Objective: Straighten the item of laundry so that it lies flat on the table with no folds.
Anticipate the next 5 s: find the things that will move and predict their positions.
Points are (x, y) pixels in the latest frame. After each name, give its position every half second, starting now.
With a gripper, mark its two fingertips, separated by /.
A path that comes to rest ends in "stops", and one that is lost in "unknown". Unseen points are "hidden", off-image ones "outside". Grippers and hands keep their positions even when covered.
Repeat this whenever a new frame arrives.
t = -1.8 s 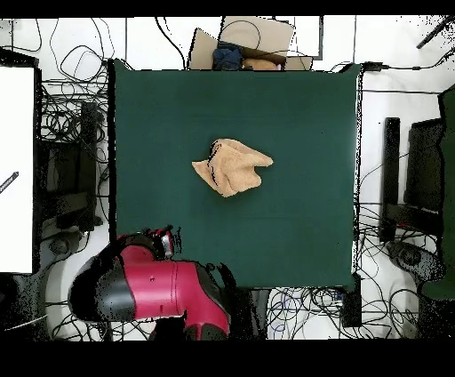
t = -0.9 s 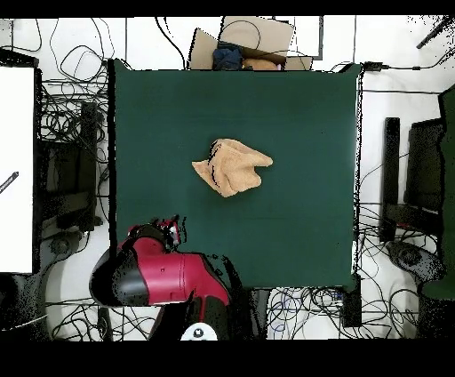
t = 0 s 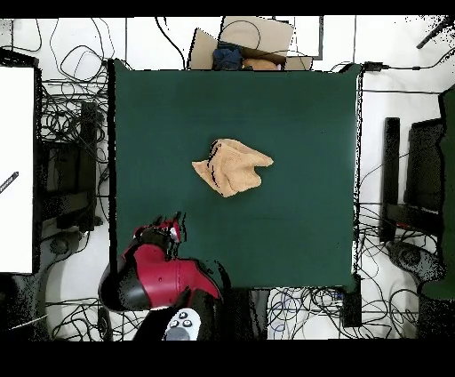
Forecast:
gripper: (162, 215)/(176, 211) (170, 221)/(183, 217) (180, 229)/(192, 225) (180, 237)/(191, 232) (180, 240)/(189, 234) (187, 225)/(195, 219) (194, 205)/(203, 199) (198, 193)/(206, 187) (199, 191)/(206, 183) (200, 188)/(207, 180) (201, 185)/(207, 177)

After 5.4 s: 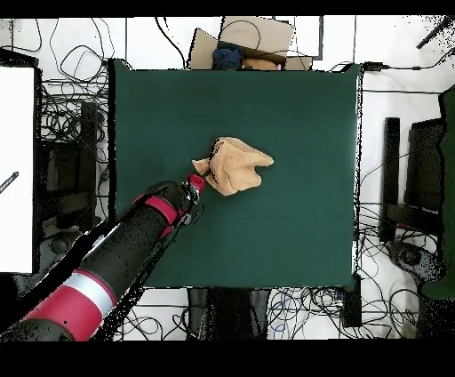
tan towel: (234, 165) (241, 157) (254, 148) (260, 145) (261, 144) (262, 144) (262, 144) (262, 144) (261, 148) (255, 163) (236, 177)
gripper: (206, 180)/(210, 171) (211, 172)/(214, 163) (230, 146)/(233, 137) (234, 139)/(237, 130) (236, 137)/(239, 127) (236, 136)/(241, 127) (237, 133)/(237, 132) (236, 133)/(236, 132) (235, 137)/(235, 137) (223, 164)/(224, 164) (199, 182)/(199, 182)

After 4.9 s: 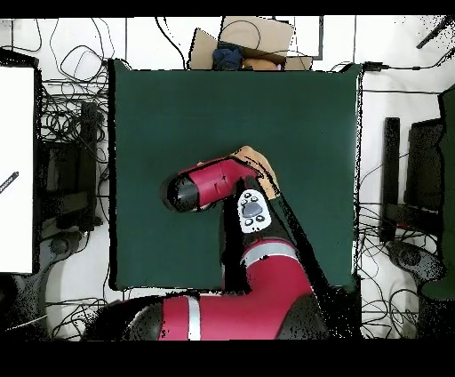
tan towel: (240, 176) (222, 180) (208, 181) (185, 182) (169, 185) (169, 187) (174, 190) (165, 190) (158, 197) (145, 213) (133, 223)
gripper: (204, 180)/(204, 180) (178, 184)/(178, 184) (160, 185)/(160, 185) (136, 186)/(136, 186) (126, 181)/(126, 181) (142, 181)/(142, 181) (141, 187)/(141, 187) (131, 187)/(131, 187) (124, 197)/(125, 197) (110, 218)/(111, 218) (97, 233)/(97, 233)

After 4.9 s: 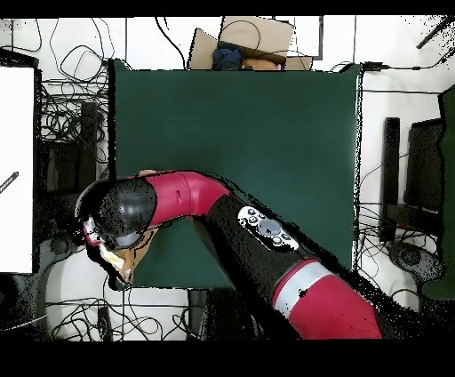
tan towel: (135, 222) (127, 229) (111, 231) (101, 234) (100, 244) (110, 257) (117, 268) (123, 276) (120, 282) (115, 283) (100, 280)
gripper: (101, 229)/(101, 229) (86, 241)/(86, 241) (69, 241)/(69, 241) (56, 241)/(56, 241) (51, 259)/(52, 259) (65, 277)/(65, 277) (73, 292)/(73, 292) (82, 304)/(82, 303) (81, 315)/(81, 315) (72, 321)/(72, 321) (50, 314)/(50, 314)

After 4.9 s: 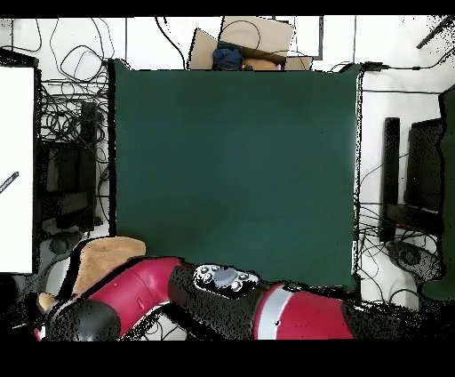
tan towel: (100, 282) (107, 267) (114, 257) (117, 251) (118, 247) (118, 246) (121, 244) (127, 240) (132, 237) (135, 234) (139, 230)
gripper: (52, 318)/(52, 318) (70, 297)/(70, 297) (92, 287)/(92, 287) (105, 277)/(105, 276) (104, 256)/(104, 256) (99, 248)/(100, 248) (115, 244)/(115, 244) (137, 231)/(137, 231) (149, 220)/(149, 220) (156, 214)/(156, 214) (164, 210)/(164, 210)

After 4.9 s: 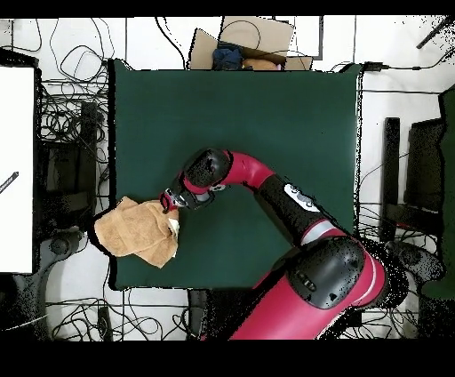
tan towel: (139, 230) (146, 226) (154, 223) (157, 222) (166, 219) (176, 216) (183, 213) (190, 211) (194, 208) (200, 206) (205, 204)
gripper: (164, 210)/(164, 210) (174, 206)/(174, 206) (181, 204)/(182, 204) (184, 204)/(184, 204) (193, 200)/(193, 200) (204, 196)/(204, 196) (212, 193)/(212, 193) (219, 191)/(219, 191) (226, 189)/(226, 189) (233, 188)/(233, 188) (240, 186)/(240, 186)

